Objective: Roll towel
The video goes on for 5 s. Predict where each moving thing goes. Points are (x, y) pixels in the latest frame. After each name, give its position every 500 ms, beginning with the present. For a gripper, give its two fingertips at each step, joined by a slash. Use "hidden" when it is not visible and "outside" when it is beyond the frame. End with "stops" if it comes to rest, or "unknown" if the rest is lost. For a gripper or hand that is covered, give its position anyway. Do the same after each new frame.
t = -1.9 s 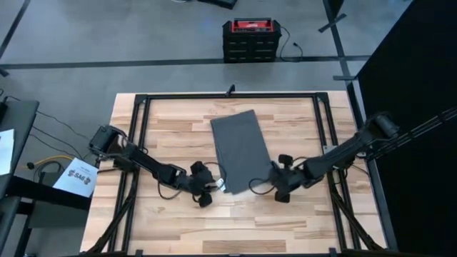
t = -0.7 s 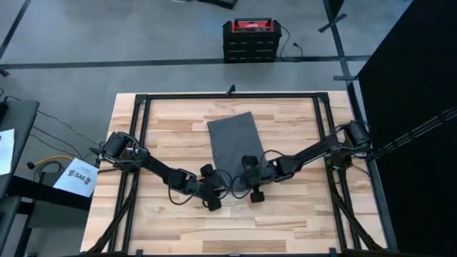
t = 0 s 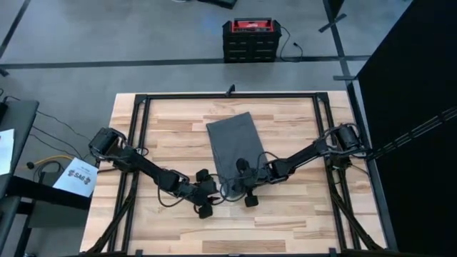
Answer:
right gripper: (233, 183)/(234, 186) (233, 183)/(233, 186) (237, 192)/(239, 197) (238, 194)/(239, 200) (236, 192)/(237, 199) (233, 190)/(235, 198) (232, 192)/(234, 198) (230, 190)/(232, 195) (232, 191)/(233, 198) (231, 193)/(232, 198) (232, 196)/(233, 199)

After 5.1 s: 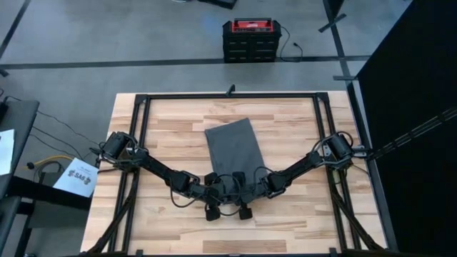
dark gray towel: (235, 162) (235, 161) (235, 161) (235, 161) (234, 164) (235, 166) (234, 167) (235, 171) (235, 172) (233, 175) (230, 174)
left gripper: (224, 198)/(224, 201) (225, 192)/(223, 201) (226, 192)/(221, 201) (223, 197)/(222, 199) (221, 199)/(220, 201) (220, 201)/(218, 203) (219, 202)/(218, 204) (219, 205)/(218, 207) (219, 205)/(217, 207) (214, 206)/(212, 209) (216, 193)/(210, 201)
right gripper: (232, 196)/(233, 199) (233, 196)/(233, 198) (233, 196)/(233, 198) (234, 195)/(234, 198) (246, 181)/(246, 193) (258, 171)/(257, 189) (261, 172)/(260, 190) (268, 180)/(267, 184) (265, 184)/(265, 188) (259, 185)/(259, 188) (254, 182)/(254, 185)

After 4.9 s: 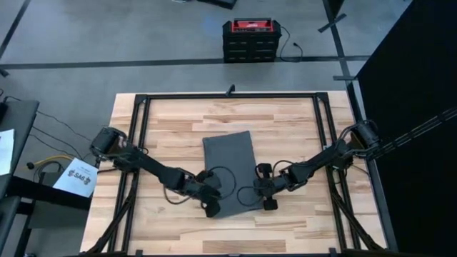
left gripper: (217, 193)/(211, 201) (214, 194)/(208, 202) (206, 190)/(203, 193) (205, 180)/(200, 189) (202, 181)/(198, 188) (200, 183)/(198, 187) (204, 180)/(200, 190) (212, 186)/(208, 194) (215, 192)/(214, 195) (214, 196)/(212, 199) (208, 201)/(206, 204)
right gripper: (255, 183)/(255, 186) (251, 179)/(251, 182) (248, 177)/(248, 180) (247, 177)/(247, 180) (247, 176)/(247, 179) (248, 175)/(249, 178) (251, 173)/(252, 179) (235, 179)/(237, 187) (226, 186)/(227, 191) (226, 188)/(227, 191) (222, 186)/(224, 192)

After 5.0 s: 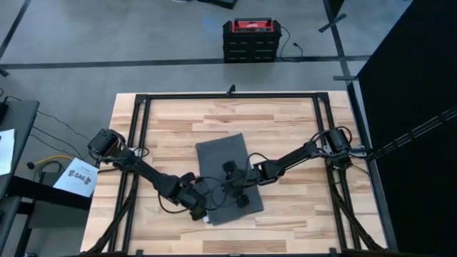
dark gray towel: (228, 179) (224, 181) (223, 181) (223, 181) (224, 180) (224, 180) (221, 180) (221, 180) (217, 178) (228, 173) (239, 167)
left gripper: (208, 201)/(206, 204) (206, 201)/(205, 204) (206, 201)/(205, 204) (206, 201)/(204, 204) (206, 201)/(204, 204) (206, 201)/(205, 204) (207, 199)/(203, 204) (211, 196)/(205, 203) (201, 196)/(196, 204) (204, 196)/(199, 204) (207, 195)/(202, 205)
right gripper: (222, 186)/(224, 192) (214, 191)/(215, 195) (212, 193)/(214, 197) (211, 194)/(213, 198) (212, 192)/(214, 196) (215, 190)/(216, 194) (212, 191)/(213, 193) (212, 191)/(213, 193) (210, 189)/(211, 192) (223, 186)/(224, 188) (235, 182)/(237, 185)

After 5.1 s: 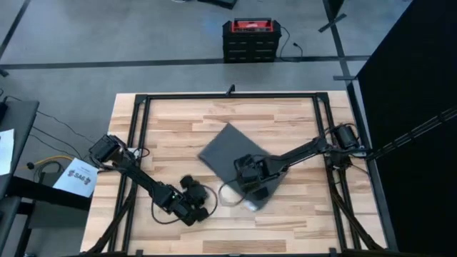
left gripper: (208, 195)/(203, 205) (212, 179)/(208, 188) (213, 172)/(210, 178) (210, 175)/(209, 178) (210, 175)/(209, 178) (208, 177)/(207, 179) (202, 181)/(200, 184) (201, 182)/(199, 186) (201, 186)/(199, 190) (200, 191)/(199, 193) (199, 191)/(198, 193)
right gripper: (238, 181)/(239, 184) (249, 189)/(250, 192) (259, 193)/(260, 195) (267, 182)/(268, 186) (277, 159)/(276, 165) (279, 149)/(277, 157) (276, 150)/(275, 156) (275, 158)/(274, 163) (265, 172)/(265, 177) (256, 186)/(256, 191) (253, 186)/(253, 190)

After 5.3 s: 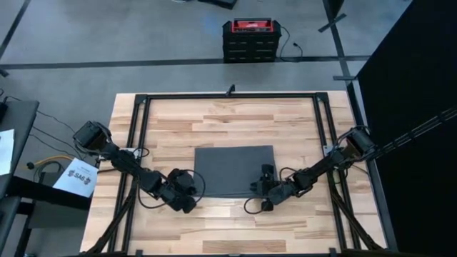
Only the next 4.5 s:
left gripper: (199, 191)/(197, 193) (198, 193)/(196, 196) (199, 196)/(197, 198) (199, 196)/(197, 198) (199, 196)/(197, 198) (199, 196)/(197, 198) (199, 196)/(197, 198) (200, 193)/(197, 198) (199, 197)/(196, 202) (196, 204)/(195, 207)
right gripper: (251, 186)/(251, 189) (264, 188)/(266, 194) (276, 186)/(274, 198) (275, 183)/(271, 196) (274, 178)/(271, 193) (272, 173)/(271, 189) (268, 179)/(268, 187) (267, 183)/(267, 186) stops

